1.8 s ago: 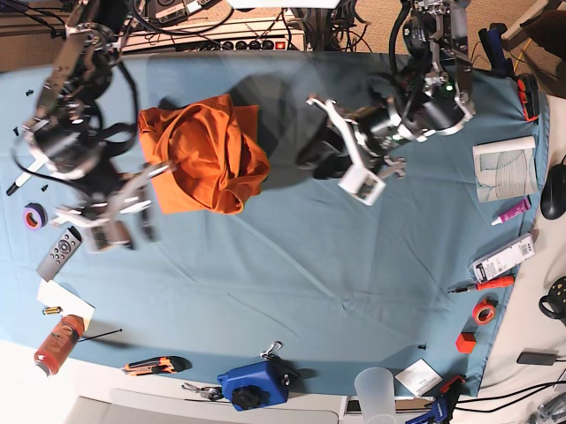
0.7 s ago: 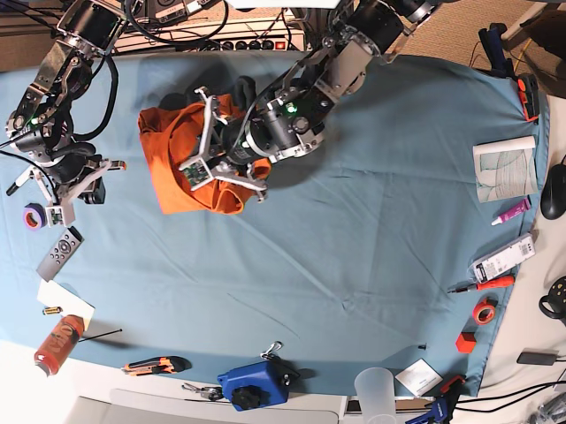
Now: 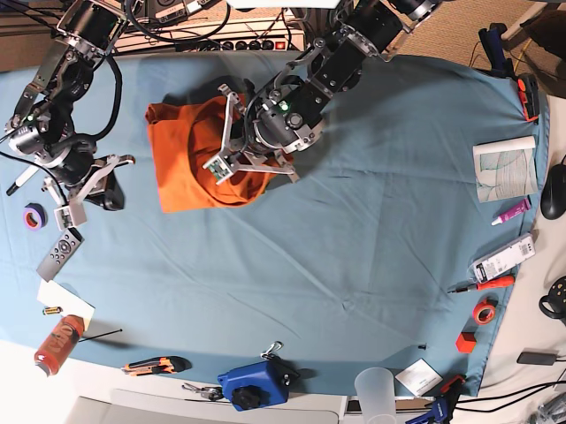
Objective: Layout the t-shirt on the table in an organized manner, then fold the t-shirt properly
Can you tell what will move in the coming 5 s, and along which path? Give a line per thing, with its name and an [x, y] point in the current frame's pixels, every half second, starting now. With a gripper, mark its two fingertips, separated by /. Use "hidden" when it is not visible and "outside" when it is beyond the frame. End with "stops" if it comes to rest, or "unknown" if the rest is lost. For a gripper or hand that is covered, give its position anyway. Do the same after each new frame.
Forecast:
orange t-shirt: [211, 155] [239, 154] [238, 155] [238, 156] [237, 158] [237, 158] [237, 158] [237, 158] [236, 155] [250, 156] [307, 171]
robot's left gripper: [240, 152]/[239, 151] [266, 162]/[265, 161] [224, 164]/[223, 163] [307, 201]/[306, 201] [319, 213]/[303, 205] [287, 196]/[259, 182] [308, 190]/[282, 184] [293, 168]/[271, 164] [266, 159]/[257, 159] [271, 164]/[265, 163] [345, 173]/[340, 169]
robot's right gripper: [125, 197]/[121, 198] [189, 177]/[186, 179] [202, 168]/[199, 170] [203, 161]/[200, 164] [200, 165]/[196, 168] [164, 203]/[150, 208] [148, 151]/[134, 155] [170, 149]/[156, 154] [189, 147]/[176, 153] [131, 185]/[116, 188] [123, 187]/[108, 188]

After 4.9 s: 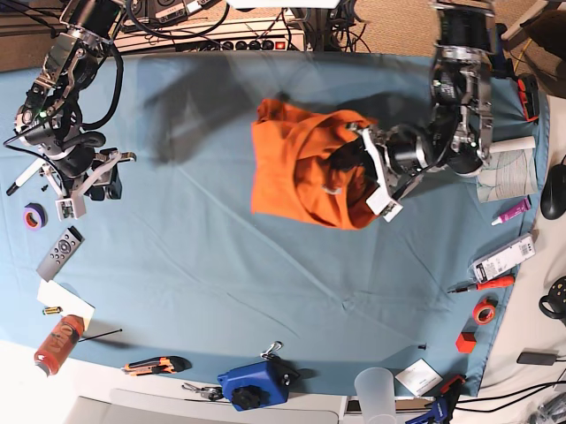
orange t-shirt: [311, 167] [291, 190] [285, 212] [283, 226] stops
robot's left gripper: [341, 172]/[336, 169] [318, 220]/[315, 213] [289, 243]/[287, 233] [326, 292]/[313, 274] [367, 271]/[366, 271] [421, 229]/[421, 228] [462, 152]/[461, 152] [458, 68]/[458, 67] [455, 8]/[454, 8] outside outside
robot's right gripper: [123, 187]/[108, 188] [123, 186]/[108, 188] [123, 183]/[109, 185] [123, 182]/[109, 184] [123, 184]/[121, 184] [143, 184]/[143, 184] [163, 139]/[163, 139] [172, 68]/[172, 69] [166, 1]/[165, 2] outside outside

